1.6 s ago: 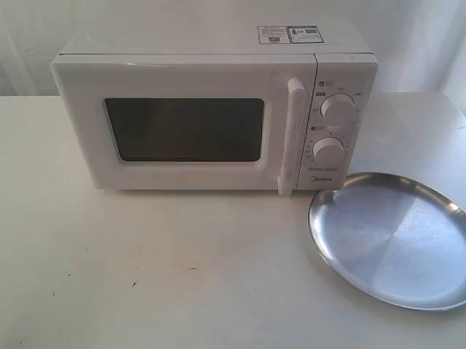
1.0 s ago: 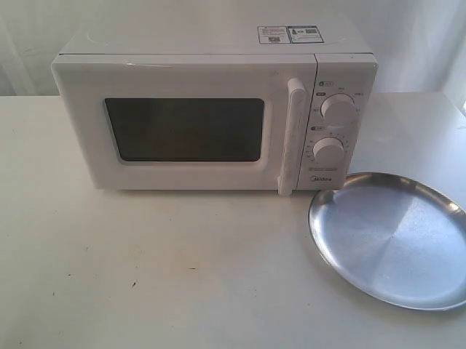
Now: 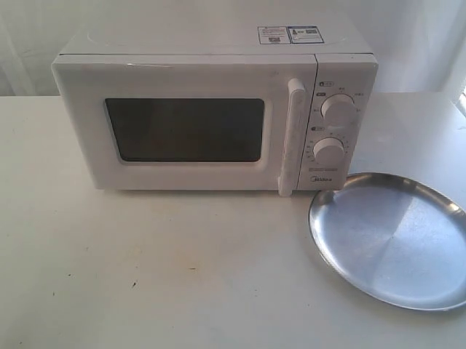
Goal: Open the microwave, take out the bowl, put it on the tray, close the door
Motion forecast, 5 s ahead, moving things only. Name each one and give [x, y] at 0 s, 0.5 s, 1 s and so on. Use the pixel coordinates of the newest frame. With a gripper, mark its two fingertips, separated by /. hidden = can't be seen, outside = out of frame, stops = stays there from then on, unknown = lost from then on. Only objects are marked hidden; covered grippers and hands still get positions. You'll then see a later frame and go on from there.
white microwave door: [187, 122] [187, 122] [187, 122] [187, 122] [187, 122] [187, 122] [186, 122] [184, 122] [184, 122] [185, 126] [185, 134]
robot's right gripper: outside [361, 21]/[361, 21] [319, 116]/[319, 116] [325, 143]/[325, 143] [307, 136]/[318, 120] [275, 161]/[289, 138] [269, 162]/[282, 138] [267, 166]/[281, 141] [261, 166]/[277, 140] [264, 160]/[269, 153] [262, 164]/[266, 156]

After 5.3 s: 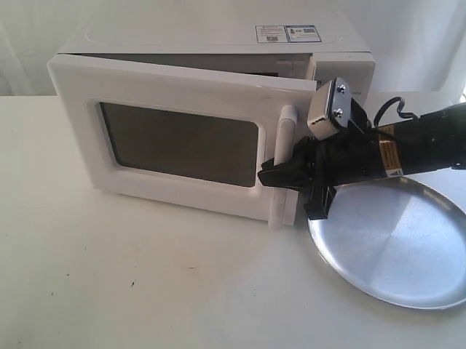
white microwave door: [184, 138] [182, 142] [180, 145] [182, 144] [183, 145] [182, 147] [169, 171] [67, 201] [44, 207] stops
cream bowl: hidden hidden hidden hidden hidden hidden [186, 127] [186, 127] [186, 127] [189, 125] [202, 114]
robot's right gripper: [253, 174]/[256, 167] [239, 190]/[245, 178] [239, 193]/[246, 180] [250, 180]/[260, 169] [276, 243]/[289, 228] [360, 166]/[360, 166] [252, 146]/[252, 146] [219, 135]/[219, 134] [181, 137]/[187, 128] [159, 142]/[185, 109] [190, 141]/[198, 129]

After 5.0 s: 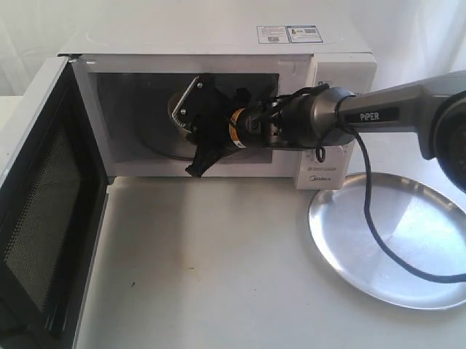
white microwave door: [46, 207] [46, 207] [46, 207] [46, 207] [46, 207] [46, 207] [46, 207] [46, 207] [110, 190] [179, 155] [186, 126]
cream bowl: [202, 114] hidden hidden [425, 174] [399, 204] [384, 228] stops
robot's right gripper: [190, 141]/[198, 129] [106, 129]/[108, 126] [258, 188]/[260, 185] [376, 198]/[379, 196] [355, 227]/[360, 222] [299, 232]/[327, 204] [158, 62]/[158, 61] outside outside [158, 11]/[158, 11] [207, 8]/[208, 8]

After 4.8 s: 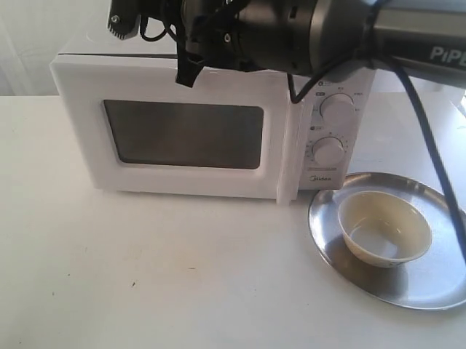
robot's right gripper: [194, 8]/[194, 8] [270, 26]/[270, 26] [294, 25]/[294, 25] outside [393, 182]/[393, 182] [408, 206]/[408, 206] [412, 202]/[413, 202] outside outside outside outside

